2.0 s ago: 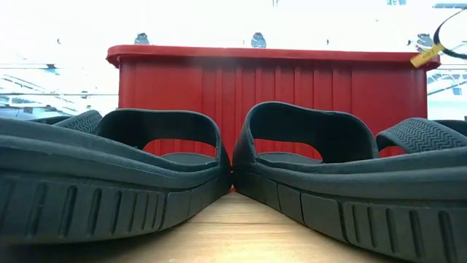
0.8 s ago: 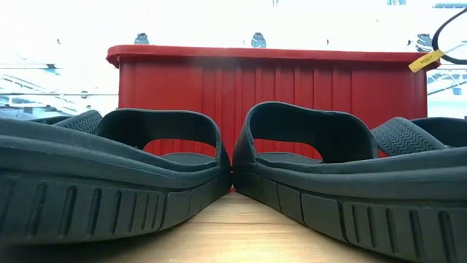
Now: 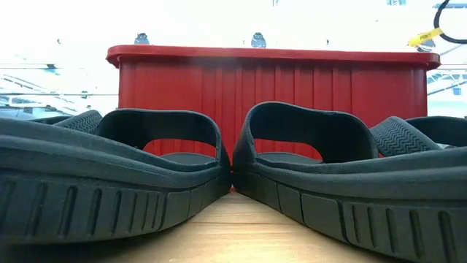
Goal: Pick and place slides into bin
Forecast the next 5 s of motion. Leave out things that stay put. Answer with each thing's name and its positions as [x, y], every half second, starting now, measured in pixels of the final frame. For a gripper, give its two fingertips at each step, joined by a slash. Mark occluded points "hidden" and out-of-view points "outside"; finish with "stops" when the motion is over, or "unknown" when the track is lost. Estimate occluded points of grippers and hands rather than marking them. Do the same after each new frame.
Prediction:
pink slide sandal: hidden hidden hidden hidden [290, 1] hidden hidden [273, 9] [267, 7] [262, 5] [242, 23]

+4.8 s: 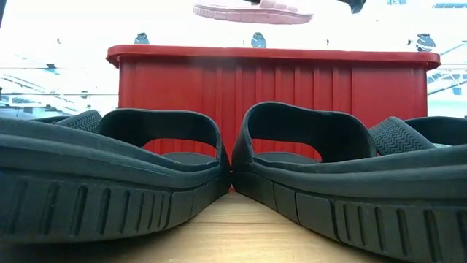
pink slide sandal: [253, 12] [226, 41] hidden hidden hidden hidden hidden hidden hidden hidden hidden
left gripper: [252, 3]/[260, 4] [215, 36]/[223, 34] [207, 89]/[215, 88] outside outside outside outside outside [188, 64]/[203, 64] [190, 42]/[201, 39] [188, 22]/[196, 17]

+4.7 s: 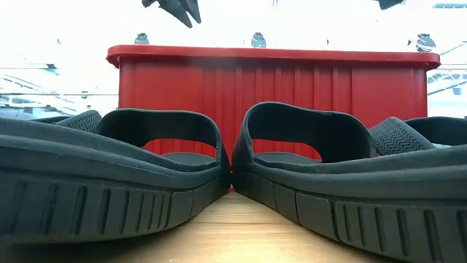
left gripper: [191, 28]/[200, 23] [186, 18]/[193, 13] [180, 9]/[187, 3] [179, 7]/[185, 0] stops
right gripper: outside outside outside outside outside outside [445, 139]/[466, 142] [433, 140]/[464, 143] [428, 140]/[436, 142] [416, 123]/[424, 125] [404, 58]/[412, 61]

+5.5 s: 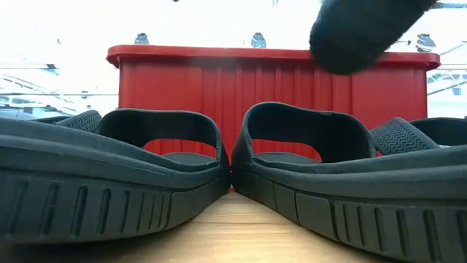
black slide sandal: [371, 22] [298, 12] [276, 26] hidden hidden hidden hidden hidden hidden hidden hidden
right gripper: outside outside [285, 34]/[292, 37] [286, 71]/[293, 74] outside outside outside outside outside [286, 75]/[301, 79] outside

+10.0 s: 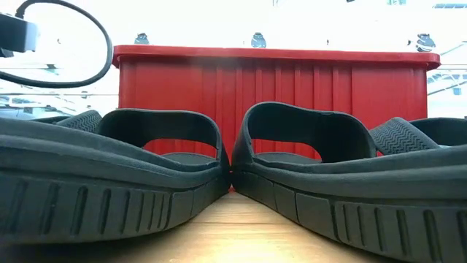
black slide sandal: hidden hidden [6, 77] [73, 16] [138, 0] hidden hidden hidden hidden hidden hidden

